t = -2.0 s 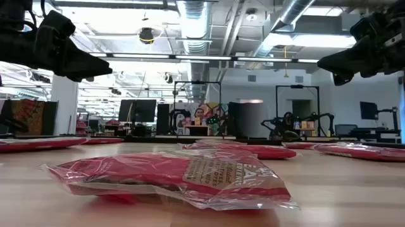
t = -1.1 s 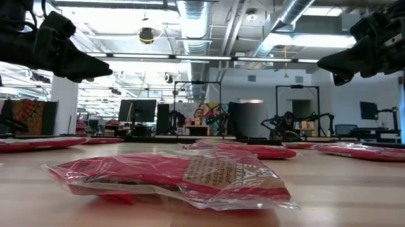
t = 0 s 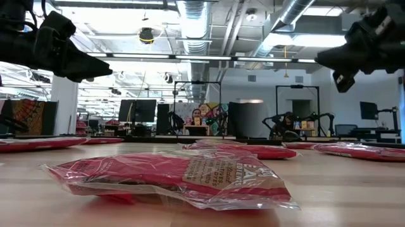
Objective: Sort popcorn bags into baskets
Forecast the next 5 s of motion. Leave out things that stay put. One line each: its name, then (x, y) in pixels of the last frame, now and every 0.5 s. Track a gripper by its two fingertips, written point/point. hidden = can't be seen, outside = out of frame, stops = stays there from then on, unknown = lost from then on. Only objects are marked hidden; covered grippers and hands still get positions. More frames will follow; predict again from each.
red popcorn bag: (96, 141) (96, 141) (96, 141) (96, 141) (96, 141) (98, 139) (123, 123) (158, 101) (186, 73) (198, 61) (199, 55)
robot's left gripper: (110, 68)/(107, 63) (111, 65)/(110, 58) (104, 88)/(109, 83) (99, 114)/(110, 116) (91, 133)/(101, 138) (84, 142)/(86, 143) (114, 123)/(115, 123) (152, 92)/(152, 93) (164, 65)/(162, 66) (169, 54)/(168, 56) (172, 55)/(170, 58)
robot's right gripper: (318, 54)/(315, 60) (307, 64)/(308, 68) (299, 68)/(299, 72) (281, 59)/(287, 66) (275, 74)/(284, 81) (274, 70)/(281, 77) (271, 58)/(276, 69) (235, 67)/(239, 77) (220, 61)/(220, 80) (198, 52)/(196, 77) (190, 65)/(190, 67)

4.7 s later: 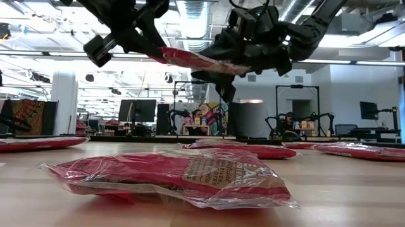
red popcorn bag: (199, 61) (199, 51) (199, 41) (199, 32) (195, 31) (168, 47) (120, 62) (70, 62) (21, 62) hidden hidden
robot's left gripper: (170, 53)/(168, 55) (159, 59)/(158, 63) (162, 58)/(171, 48) (176, 41)/(183, 34) (176, 36)/(176, 36) (151, 48)/(151, 48) (98, 44)/(98, 44) (19, 18)/(19, 18) outside outside outside
robot's right gripper: (193, 58)/(192, 75) (198, 70)/(198, 71) (210, 35)/(211, 36) (205, 26)/(205, 27) (203, 25)/(204, 27) (195, 44)/(201, 53) (201, 46)/(208, 55) (204, 51)/(212, 61) stops

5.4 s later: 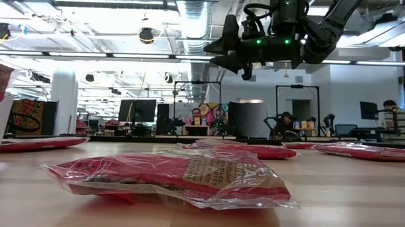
robot's left gripper: outside outside outside outside outside outside outside outside (40, 49)/(49, 52) (92, 90)/(99, 97) (108, 113)/(113, 119)
robot's right gripper: (203, 49)/(210, 60) (205, 50)/(212, 61) (205, 50)/(212, 61) (204, 50)/(212, 62) (203, 50)/(211, 62) (203, 50)/(211, 62) (203, 50)/(211, 62) (202, 49)/(209, 61) (200, 51)/(206, 63) (202, 80)/(209, 88) (206, 86)/(213, 93)

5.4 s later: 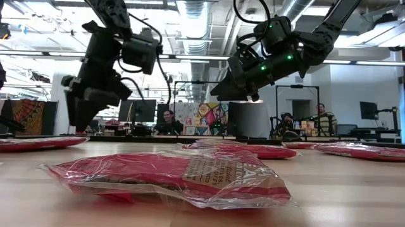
red popcorn bag: (38, 144) (83, 123) (128, 102) (168, 83) (186, 71) (205, 59) (208, 62) (209, 70) (209, 77) (176, 69) (134, 56)
robot's left gripper: (72, 128)/(77, 134) (66, 148)/(67, 149) (139, 114)/(139, 114) (184, 57)/(184, 57) (203, 38)/(203, 37) (207, 36)/(207, 36) (206, 43)/(207, 43) (182, 44)/(185, 41) (205, 60)/(205, 53) (191, 55)/(191, 55) (165, 45)/(165, 45)
robot's right gripper: (210, 93)/(217, 99) (210, 93)/(217, 99) (202, 82)/(209, 93) (197, 57)/(207, 69) (201, 46)/(213, 53) (204, 56)/(217, 59) (214, 69)/(215, 69) (225, 81)/(225, 81) (227, 71)/(227, 72) (227, 69)/(227, 70) (218, 63)/(221, 68)

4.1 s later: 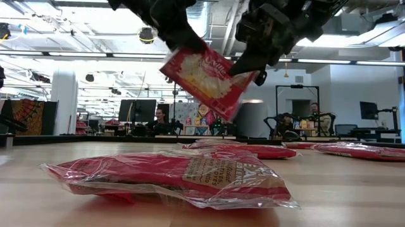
red popcorn bag: (209, 79) (167, 66) (126, 54) (84, 42) (96, 26) (100, 24) (95, 37) (93, 35) (86, 40) (51, 54) (1, 66)
robot's left gripper: (206, 55)/(206, 50) (191, 55)/(191, 55) (151, 41)/(151, 41) outside outside outside outside (112, 1)/outside (106, 15)/(105, 4) (56, 32)/(56, 32) outside
robot's right gripper: (229, 74)/(229, 75) (227, 68)/(227, 69) (218, 63)/(222, 68) (213, 56)/(217, 63) (178, 11)/(175, 32) (144, 5)/(142, 18) (137, 25)/(137, 26) (137, 25)/(137, 26) (138, 26)/(138, 26) (143, 41)/(144, 52) (165, 75)/(168, 83)

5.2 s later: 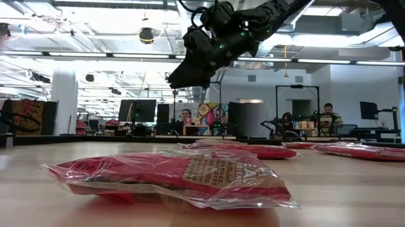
red popcorn bag: (220, 143) (220, 143) (220, 143) (220, 143) (220, 143) (220, 143) (220, 143) (219, 142) (208, 131) (186, 104) (188, 96)
robot's left gripper: outside outside outside outside outside (90, 38)/(91, 38) (137, 91)/(138, 91) (151, 98)/(153, 97) (160, 92)/(164, 91) (172, 83)/(174, 81) (177, 77)/(175, 72)
robot's right gripper: (169, 79)/(172, 86) (167, 77)/(170, 83) (172, 82)/(174, 87) (172, 82)/(174, 88) (176, 85)/(178, 91) (223, 100)/(226, 104) (231, 122)/(238, 127) (229, 143)/(238, 148) (233, 147)/(233, 147) (218, 96)/(218, 96) (217, 78)/(217, 78)

